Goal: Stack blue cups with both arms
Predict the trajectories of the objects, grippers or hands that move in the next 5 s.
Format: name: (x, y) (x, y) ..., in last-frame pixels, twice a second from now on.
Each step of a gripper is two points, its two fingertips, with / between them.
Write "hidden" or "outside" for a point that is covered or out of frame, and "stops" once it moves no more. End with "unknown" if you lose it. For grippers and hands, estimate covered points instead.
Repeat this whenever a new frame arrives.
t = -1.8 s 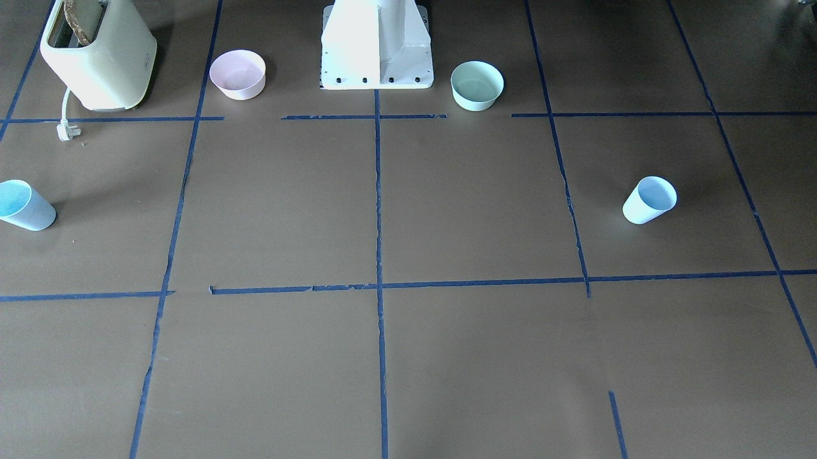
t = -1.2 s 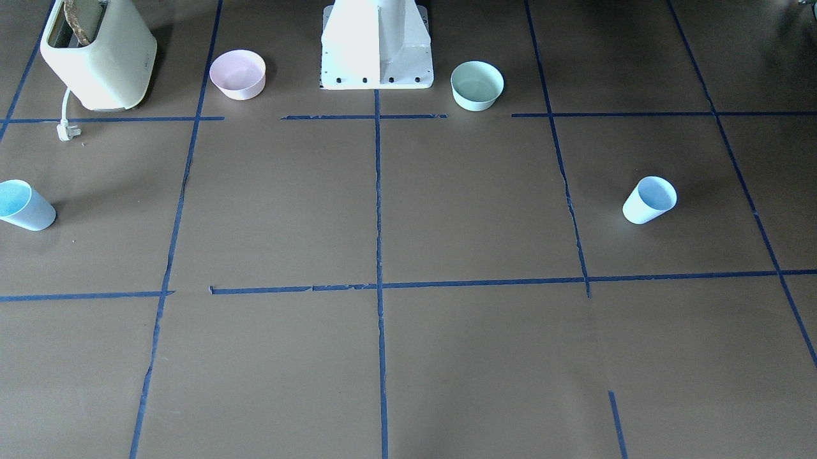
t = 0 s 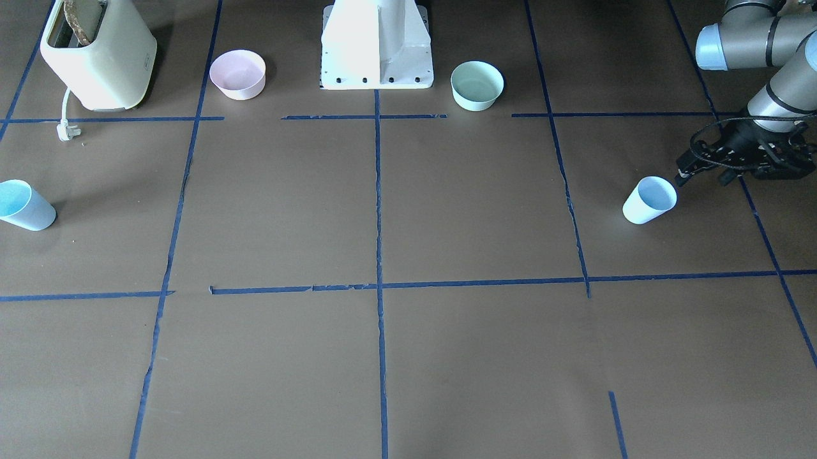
pale blue cup: (648, 200) (648, 200) (648, 199) (647, 199) (561, 199) (472, 200) (398, 200) (389, 198) (379, 197) stops
robot's left gripper: (717, 183)/(676, 184) (703, 193)/(664, 195) (677, 194)/(642, 195) (656, 198)/(647, 198) (623, 209)/(622, 209) (503, 212)/(501, 212) (405, 198)/(403, 198) (394, 192)/(388, 193) (421, 188)/(384, 190) (605, 212)/(553, 204) outside/(812, 180)

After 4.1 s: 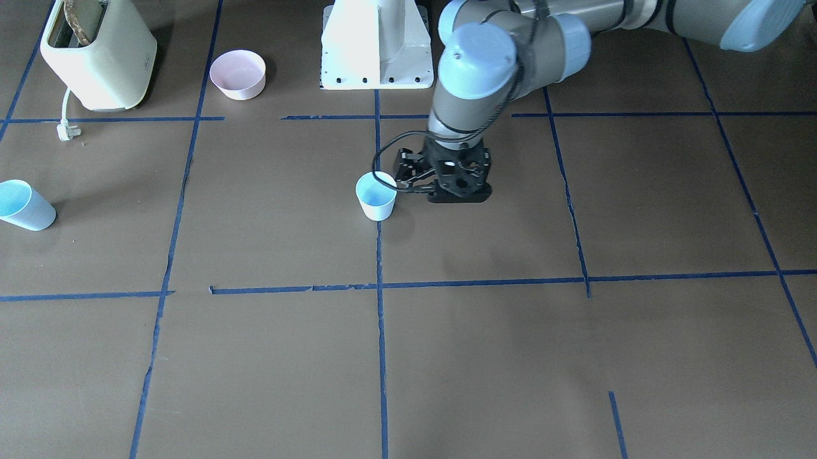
blue cup: (24, 205) (24, 205) (24, 205) (24, 205) (24, 205) (24, 205) (27, 208) (31, 211) (152, 200) (300, 187) (363, 183)
robot's left gripper: (454, 188)/(406, 188) (692, 220)/(638, 209) outside outside outside outside outside outside outside stops
robot's right gripper: outside outside outside outside outside (6, 203)/outside (12, 211)/outside (32, 219)/(30, 219) (164, 215)/(162, 215) (320, 188)/(318, 188) (354, 175)/(352, 174)

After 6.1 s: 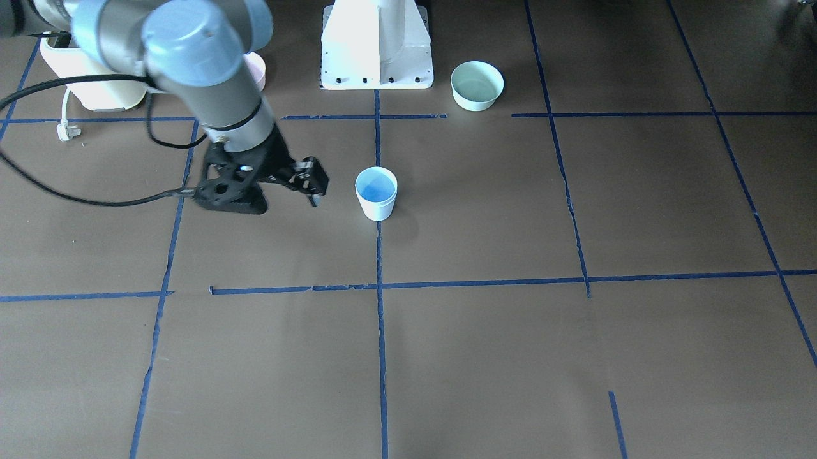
robot's right gripper: (321, 201)/(270, 196) (57, 243)/outside outside outside stops

